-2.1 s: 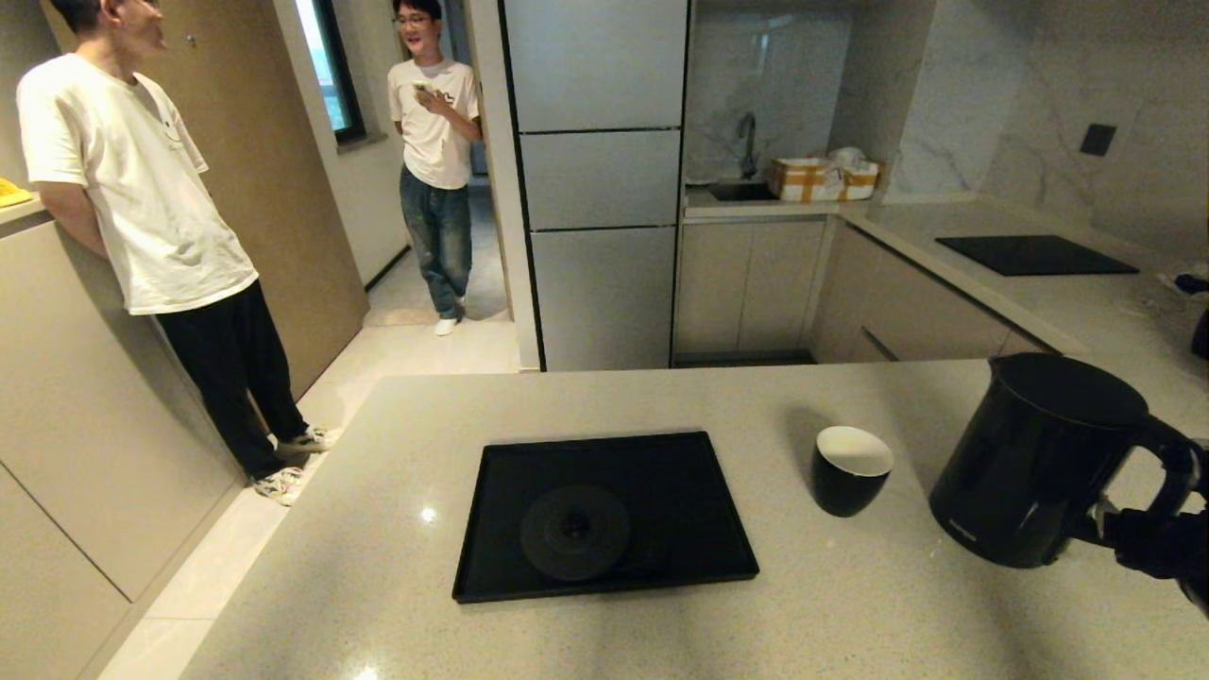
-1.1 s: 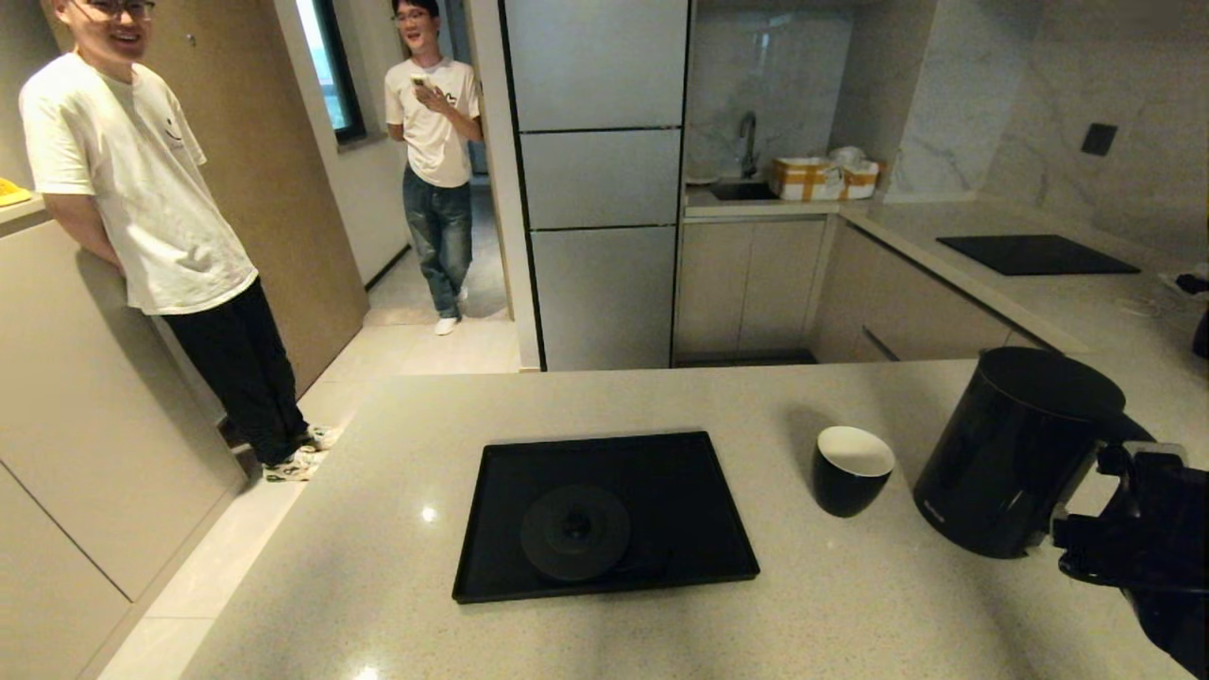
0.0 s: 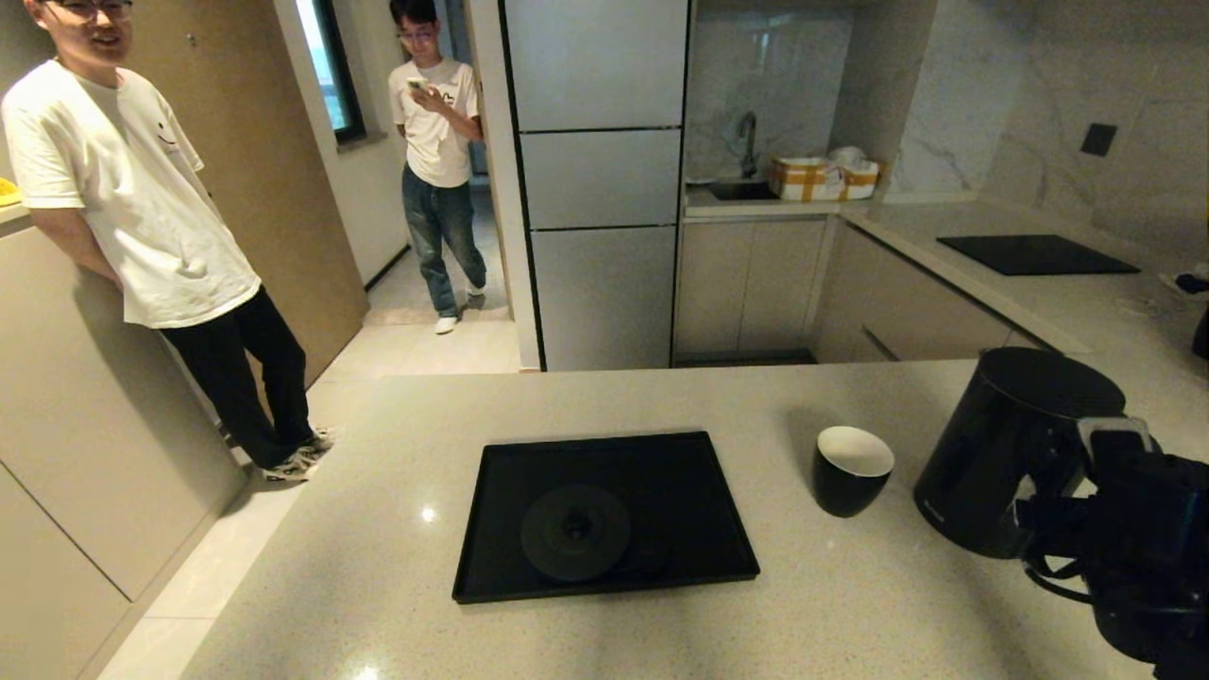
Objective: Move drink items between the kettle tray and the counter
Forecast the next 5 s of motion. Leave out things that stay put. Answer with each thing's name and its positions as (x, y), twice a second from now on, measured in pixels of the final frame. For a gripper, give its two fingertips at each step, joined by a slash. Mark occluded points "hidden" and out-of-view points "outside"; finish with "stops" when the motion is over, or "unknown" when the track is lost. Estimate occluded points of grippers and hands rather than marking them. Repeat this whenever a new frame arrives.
robot's right gripper: (1023, 479)/(1156, 483) (1010, 413)/(1161, 412) (1049, 357)/outside outside/(1094, 260) outside outside outside stops

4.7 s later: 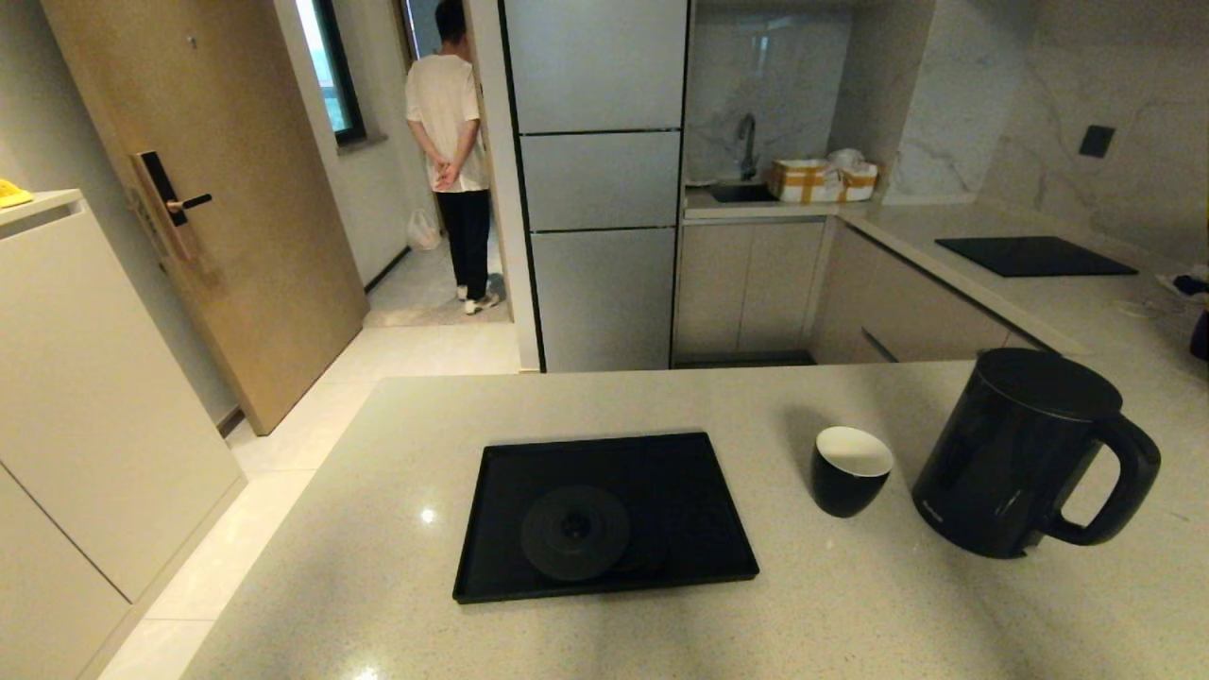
robot's right gripper: outside outside outside outside outside outside outside outside (1161, 491)/(1165, 491) (1090, 507)/(1094, 508) (1089, 514)/(1093, 515)

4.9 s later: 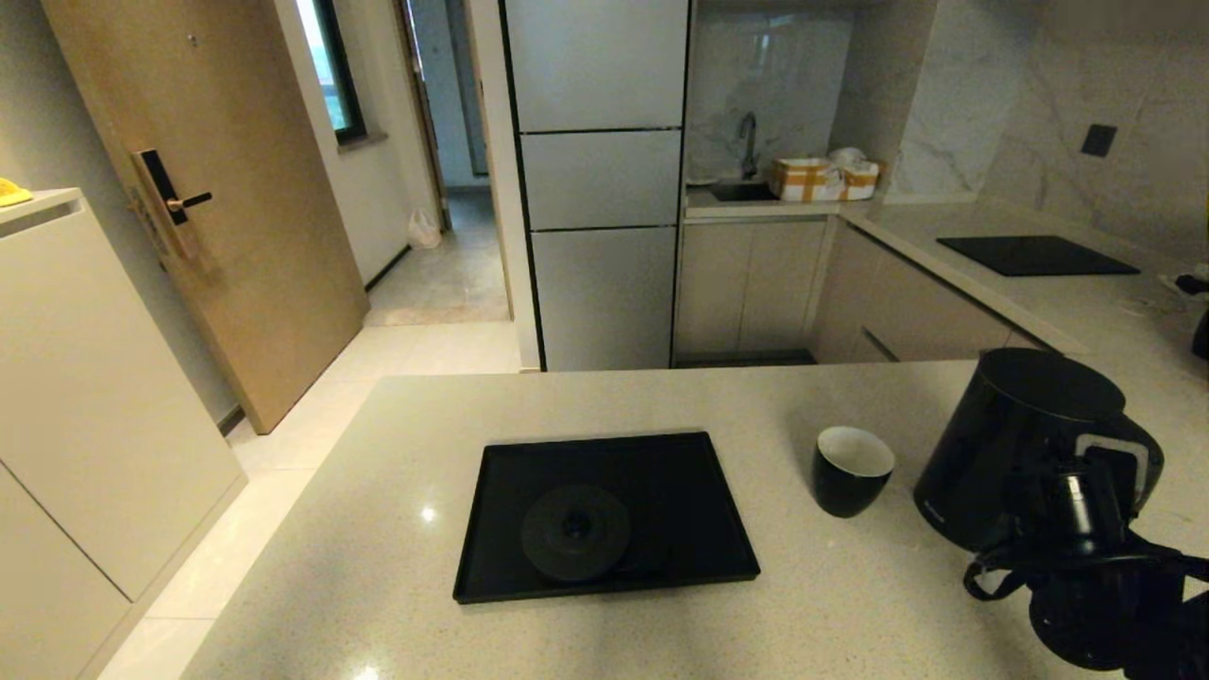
robot's right gripper: (1086, 518)/(1089, 519) (1077, 503)/(1080, 504) (1038, 493)/(1111, 510) (991, 496)/(1098, 517) (1044, 500)/(1174, 532) (1069, 495)/(1205, 533) (1095, 502)/outside (1099, 491)/outside (1108, 499)/outside (1093, 490)/outside (1073, 484)/(1186, 513)

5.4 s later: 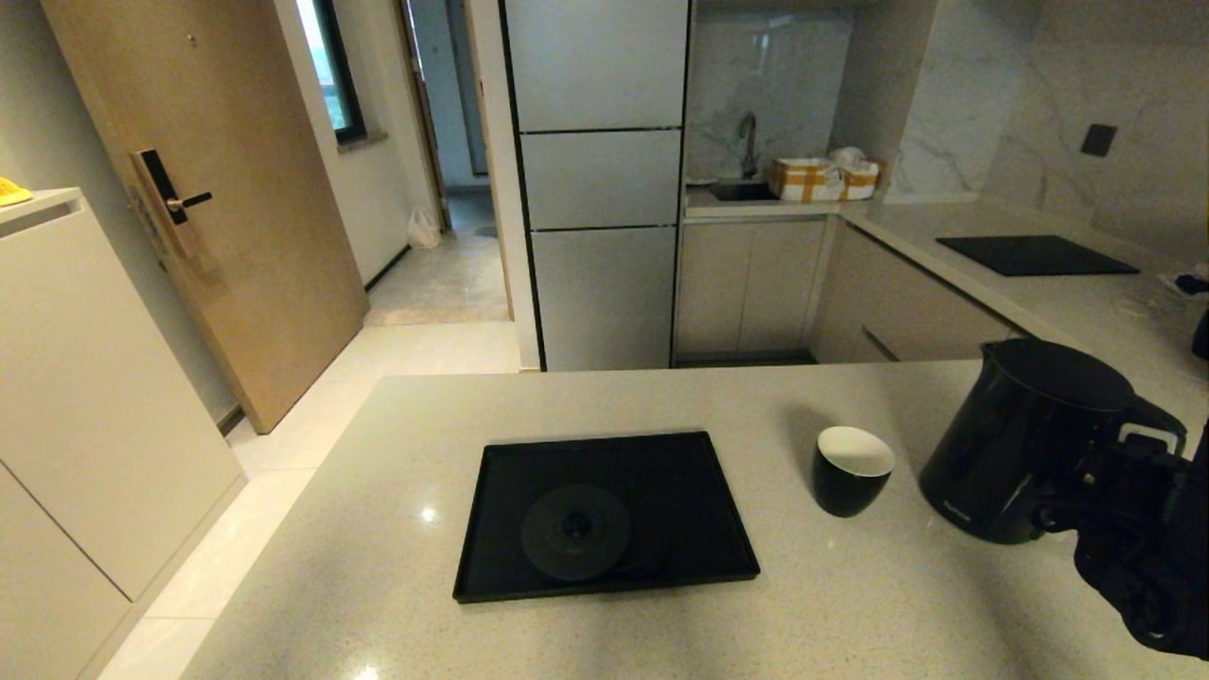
black electric kettle: (1033, 440) (1028, 440) (1023, 437) (1026, 423) (1011, 373) (929, 326) (791, 328) (680, 376) (594, 421) (576, 439) (574, 448)
robot's right gripper: (1094, 486)/(1151, 501) (1102, 485)/(1143, 496) (1114, 444)/(1139, 451) (1130, 409)/(1157, 416) (1136, 355)/(1165, 363) (1025, 306)/(1053, 311) (881, 294)/(905, 298) (754, 335)/(775, 337) (672, 369)/(691, 370) (656, 396)/(673, 396) (648, 411)/(665, 411)

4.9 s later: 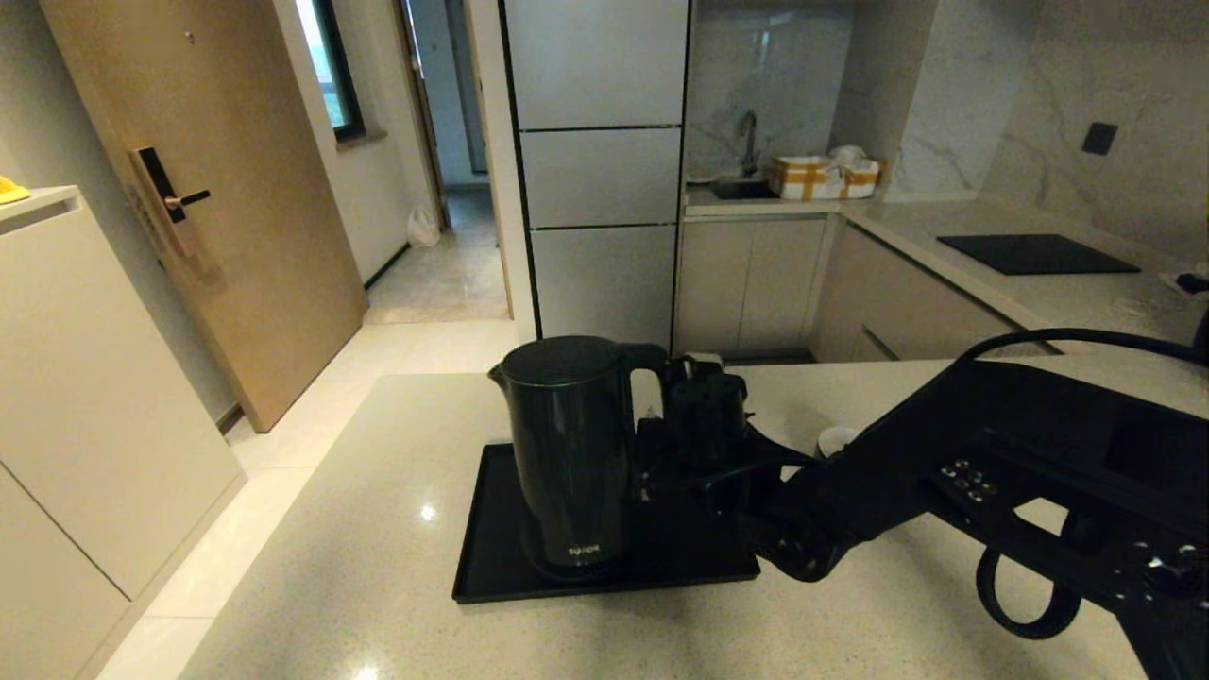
black electric kettle: (572, 448) (578, 449) (573, 459) (571, 462) (571, 462) (566, 462) (551, 465) (553, 463) (560, 460) (552, 464) (552, 467)
robot's right gripper: (649, 406)/(666, 406) (649, 420)/(665, 420) (649, 431)/(665, 429) (648, 439)/(664, 436) (648, 444)/(665, 440) (631, 452)/(680, 443) (613, 465)/(680, 451) (618, 459)/(689, 445) (643, 448)/(715, 435) (634, 433)/(710, 418) (624, 440)/(702, 423)

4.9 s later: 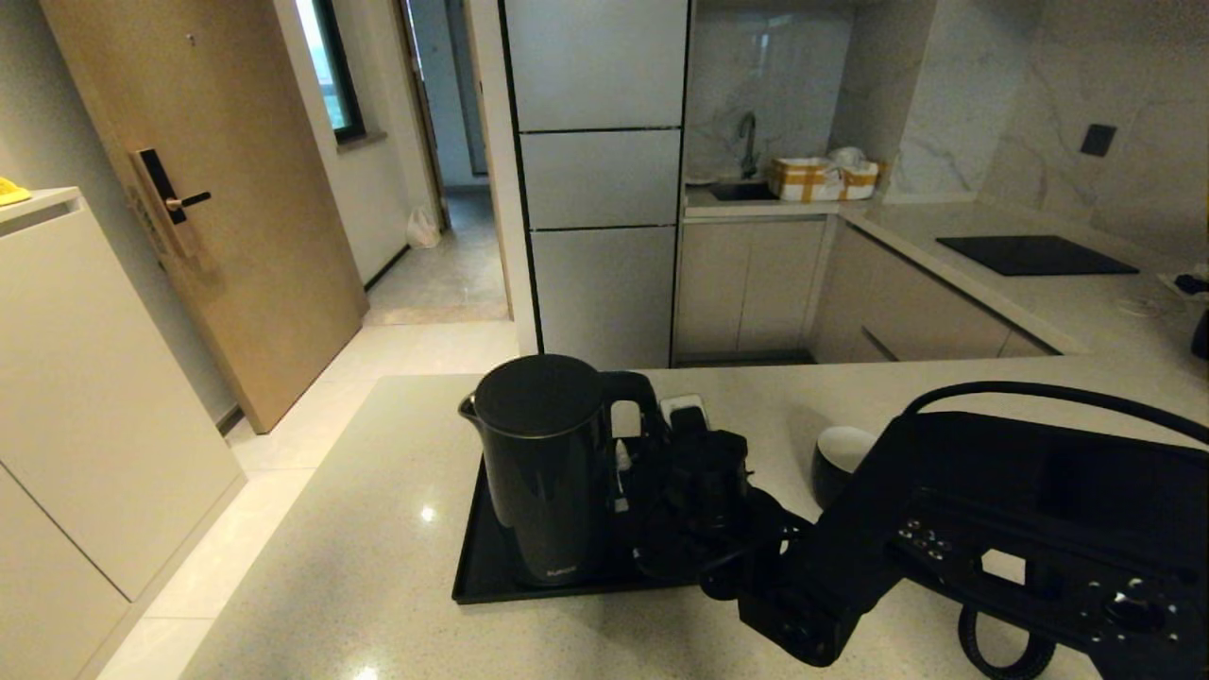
robot's right gripper: (624, 438)/(701, 421) (619, 453)/(698, 434) (619, 461)/(694, 440) (633, 424)/(713, 406) (688, 345)/(780, 342) (853, 374)/(910, 376) (946, 551)/(949, 551) (868, 572)/(921, 572) (853, 561)/(930, 566) (822, 525)/(902, 527) (802, 479)/(881, 479)

